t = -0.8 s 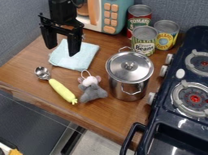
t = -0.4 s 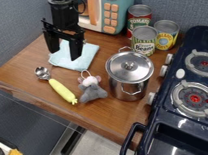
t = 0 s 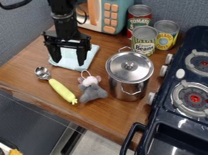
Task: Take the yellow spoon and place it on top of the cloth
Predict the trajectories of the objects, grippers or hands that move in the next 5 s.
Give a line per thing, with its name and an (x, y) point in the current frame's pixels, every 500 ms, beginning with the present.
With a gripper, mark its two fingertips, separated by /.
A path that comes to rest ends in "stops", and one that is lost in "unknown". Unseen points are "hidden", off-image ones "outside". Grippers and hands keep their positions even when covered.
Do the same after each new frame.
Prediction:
spoon with yellow handle: (56, 85) (56, 85) (56, 85) (56, 85) (56, 83) (54, 72) (53, 60) (54, 58) (55, 62) (55, 66) (55, 68)
black robot gripper: (57, 62)/(81, 65) (55, 76)/(78, 73) (52, 89)/(75, 82) (49, 96)/(69, 90) (52, 95)/(65, 91) (50, 83)/(63, 80) (46, 67)/(58, 67) (46, 62)/(57, 66) (46, 66)/(58, 70) (46, 70)/(59, 74) (46, 67)/(61, 71)

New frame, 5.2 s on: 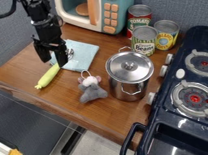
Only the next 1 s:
black robot gripper: (46, 62)/(62, 67) (45, 46)/(63, 53) (41, 46)/(60, 50)

